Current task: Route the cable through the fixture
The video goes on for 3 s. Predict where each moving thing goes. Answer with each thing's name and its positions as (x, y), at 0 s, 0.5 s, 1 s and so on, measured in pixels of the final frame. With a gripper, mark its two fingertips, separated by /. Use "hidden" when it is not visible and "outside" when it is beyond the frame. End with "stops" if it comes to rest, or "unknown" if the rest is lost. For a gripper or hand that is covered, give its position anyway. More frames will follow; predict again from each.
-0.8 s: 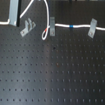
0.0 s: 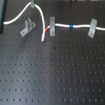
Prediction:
white cable with colored bands: (44, 30) (44, 31) (45, 31) (45, 33) stops
robot gripper: (32, 8)/(34, 7) (26, 12)/(27, 10) (20, 14)/(22, 13) (22, 17)/(24, 16) (25, 20)/(27, 18) (26, 21)/(28, 19) (26, 21)/(28, 20)

